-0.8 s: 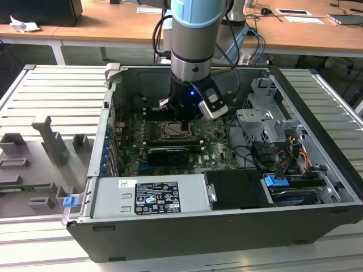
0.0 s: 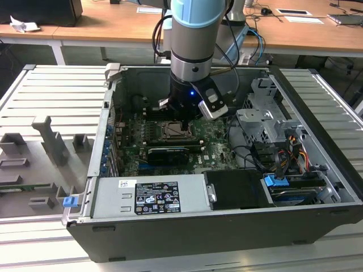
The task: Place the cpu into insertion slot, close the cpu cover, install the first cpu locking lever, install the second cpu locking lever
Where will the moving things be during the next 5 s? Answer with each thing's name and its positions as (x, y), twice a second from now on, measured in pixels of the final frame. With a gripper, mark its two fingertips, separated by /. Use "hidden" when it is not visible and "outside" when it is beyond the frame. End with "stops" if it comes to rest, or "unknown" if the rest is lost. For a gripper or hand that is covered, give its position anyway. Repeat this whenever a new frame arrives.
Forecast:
gripper: (184, 130)/(184, 130) (183, 130)/(183, 130) (183, 129)/(182, 129) (183, 132)/(183, 132) (183, 134)/(183, 134) (178, 134)/(178, 134) (174, 135)/(173, 135) (171, 136)/(171, 136) (169, 136)/(168, 136) (167, 138)/(167, 138) (165, 139)/(165, 139)

